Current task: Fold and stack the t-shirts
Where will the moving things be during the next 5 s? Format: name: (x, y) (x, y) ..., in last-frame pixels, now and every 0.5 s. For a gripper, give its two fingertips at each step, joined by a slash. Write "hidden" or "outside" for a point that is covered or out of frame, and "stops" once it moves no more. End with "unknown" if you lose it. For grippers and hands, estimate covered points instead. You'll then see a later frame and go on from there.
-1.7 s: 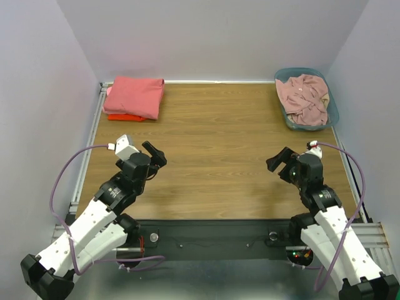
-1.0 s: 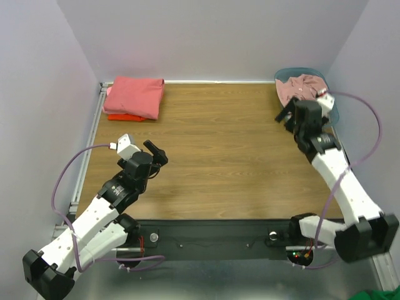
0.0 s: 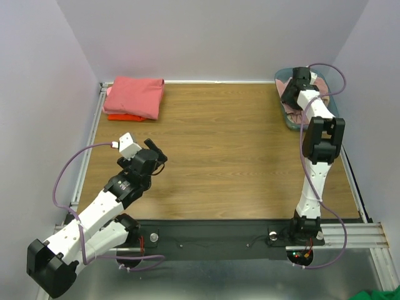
dusty pink t-shirt: (304, 100) (303, 98) (252, 104) (189, 112) (178, 123) (202, 138) (225, 152) (235, 157) (232, 160) stops
robot's left gripper: (141, 162)/(159, 150) (141, 161)/(159, 148) (142, 160)/(159, 148) (139, 163)/(155, 149) (134, 166)/(148, 151) (146, 166)/(162, 152) (158, 171)/(172, 162) (169, 162)/(171, 161) (163, 169)/(163, 169) (160, 171)/(160, 171) (162, 174)/(162, 174)
robot's right gripper: (287, 101)/(297, 106) (307, 84)/(307, 84) (322, 16)/(322, 16) (189, 62)/(189, 61) (254, 125)/(266, 127) (265, 151)/(286, 158) (263, 169)/(283, 178) (264, 168)/(283, 178) (263, 176)/(281, 188) (262, 187)/(279, 201) (265, 188)/(281, 201)

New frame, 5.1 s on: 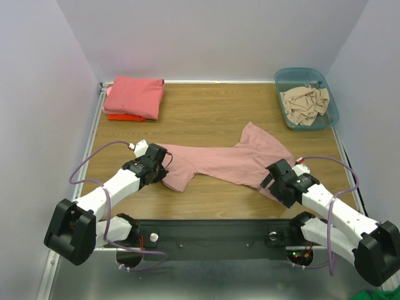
dusty pink t-shirt: (231, 163) (230, 164) (230, 165) (229, 164) (228, 163) (212, 156) (206, 144) (208, 153) (208, 176) (208, 186) (209, 191)
robot's left gripper: (162, 174)/(162, 174) (162, 184)/(167, 181) (165, 187)/(166, 186) (165, 179)/(165, 179) (164, 174)/(164, 174) (157, 140)/(157, 140) (111, 103)/(111, 103) (27, 125)/(27, 125) (128, 80)/(131, 78) (150, 120)/(168, 113) (152, 141)/(171, 134)
robot's right gripper: (265, 187)/(281, 200) (267, 185)/(283, 200) (270, 185)/(286, 201) (272, 187)/(286, 202) (276, 192)/(278, 194) (283, 149)/(283, 149) (314, 115)/(314, 115) (343, 121)/(343, 121) (305, 111)/(305, 111) (269, 126)/(287, 136) (258, 136)/(277, 145)

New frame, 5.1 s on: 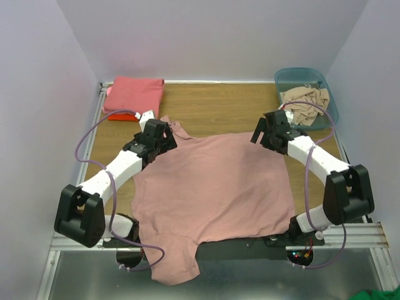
dusty pink t-shirt: (209, 191) (209, 190) (213, 164) (214, 152) stops
robot's left gripper: (154, 149)/(172, 141) (166, 144)/(183, 139) (169, 119)/(186, 115) (172, 109)/(188, 106) (169, 127)/(190, 122) (170, 212)/(191, 209) (173, 223)/(186, 222) (181, 218)/(181, 218) (181, 209)/(181, 209) (181, 205)/(181, 205) (181, 212)/(193, 211)
robot's right gripper: (255, 140)/(274, 148) (252, 142)/(271, 148) (256, 121)/(273, 127) (253, 111)/(270, 116) (262, 115)/(281, 122) (266, 140)/(285, 149) (267, 142)/(285, 151) (275, 151)/(292, 163) (276, 165)/(292, 181) (280, 180)/(290, 199) (281, 186)/(286, 197)

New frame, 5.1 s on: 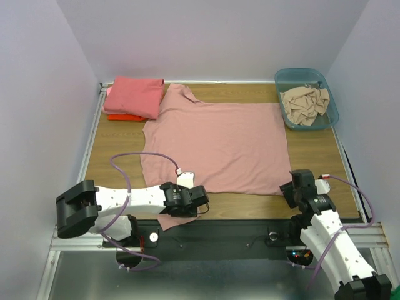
dusty pink t-shirt: (214, 152) (214, 152) (214, 152) (214, 152) (213, 149) (214, 142) (213, 134) stops
robot's left gripper: (182, 213)/(194, 213) (183, 214)/(195, 215) (183, 217)/(196, 219) (186, 216)/(186, 216) (183, 194)/(183, 194) (185, 165)/(185, 165) (181, 137)/(181, 137) (166, 122)/(185, 123) (178, 135)/(197, 135) (181, 138)/(200, 137) (166, 118)/(185, 116)
robot's right gripper: (281, 188)/(286, 196) (283, 190)/(283, 190) (283, 190)/(283, 190) (283, 189)/(283, 189) (283, 183)/(283, 183) (284, 172)/(284, 172) (284, 151)/(284, 151) (274, 131)/(288, 144) (259, 144)/(275, 154) stops

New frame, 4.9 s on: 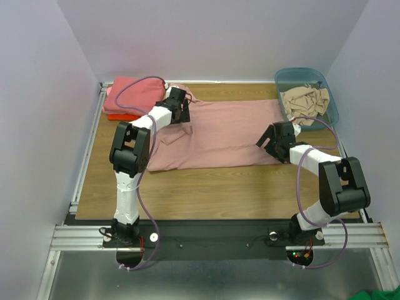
dusty pink t-shirt: (213, 131) (213, 131) (213, 132) (213, 131) (213, 131) (213, 131) (216, 138) (220, 154) (221, 165) stops
robot's left gripper: (166, 122)/(184, 120) (178, 127)/(199, 125) (170, 149)/(189, 146) (164, 131)/(182, 126) (168, 120)/(186, 115) (173, 130)/(193, 125) (171, 162)/(189, 156) (179, 185)/(197, 176) (169, 194)/(188, 184) (173, 124)/(191, 114) (173, 108)/(190, 101)
robot's right gripper: (260, 145)/(275, 155) (260, 147)/(277, 157) (256, 148)/(273, 156) (258, 146)/(275, 154) (259, 146)/(276, 154) (258, 143)/(275, 151) (256, 152)/(273, 160) (265, 171)/(281, 183) (268, 164)/(284, 177) (267, 135)/(286, 146) (262, 124)/(280, 133)

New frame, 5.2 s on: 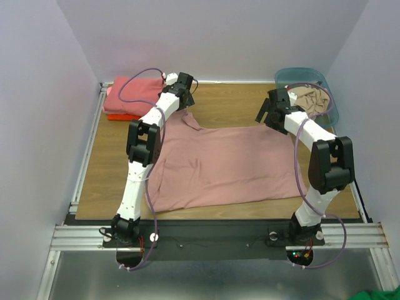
dusty pink t-shirt: (221, 166) (221, 166) (221, 166) (221, 166) (222, 167) (222, 170) (223, 175) stops
robot's left gripper: (170, 112)/(187, 105) (175, 113)/(185, 108) (179, 114)/(179, 114) (179, 112)/(179, 112) (177, 124)/(177, 124) (174, 135)/(174, 135) (170, 155)/(170, 155) (168, 155)/(168, 155) (155, 187)/(173, 176) (163, 170)/(180, 159) (178, 169)/(195, 162)
robot's right gripper: (262, 121)/(280, 130) (260, 121)/(278, 129) (262, 116)/(278, 124) (265, 119)/(276, 126) (272, 126)/(273, 126) (274, 134)/(274, 134) (281, 149)/(281, 149) (283, 145)/(283, 145) (280, 162)/(293, 170) (273, 145)/(290, 155) (262, 149)/(280, 156)

